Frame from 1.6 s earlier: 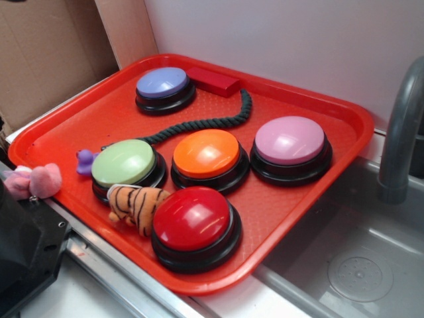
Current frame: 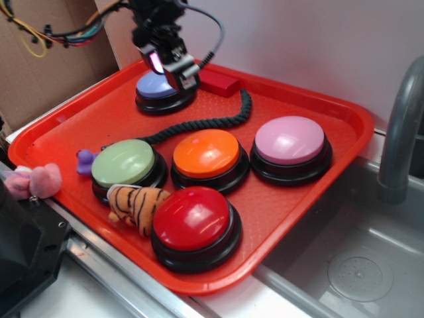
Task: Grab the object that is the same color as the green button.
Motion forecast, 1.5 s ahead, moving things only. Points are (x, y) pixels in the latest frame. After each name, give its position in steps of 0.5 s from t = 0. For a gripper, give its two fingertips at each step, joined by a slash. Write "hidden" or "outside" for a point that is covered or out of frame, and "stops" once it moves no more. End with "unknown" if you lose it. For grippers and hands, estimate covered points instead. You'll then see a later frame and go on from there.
robot's right gripper: (168, 74)/(189, 88) (203, 100)/(225, 119) (219, 115)/(239, 134) (217, 118)/(230, 129)

